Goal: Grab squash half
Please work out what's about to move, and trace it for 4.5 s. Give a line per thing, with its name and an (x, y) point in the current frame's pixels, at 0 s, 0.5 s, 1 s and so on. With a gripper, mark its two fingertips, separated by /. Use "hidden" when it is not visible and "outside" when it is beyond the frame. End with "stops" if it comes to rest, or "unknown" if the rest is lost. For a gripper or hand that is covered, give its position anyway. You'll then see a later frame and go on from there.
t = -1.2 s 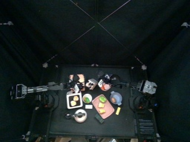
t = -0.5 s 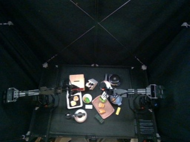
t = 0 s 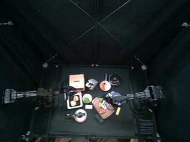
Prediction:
robot's right gripper: (101, 102)/(102, 101) (100, 105)/(101, 103) (100, 107)/(101, 103) (97, 111)/(99, 106) (99, 109)/(102, 104) (99, 111)/(101, 104) (99, 109)/(101, 103) stops

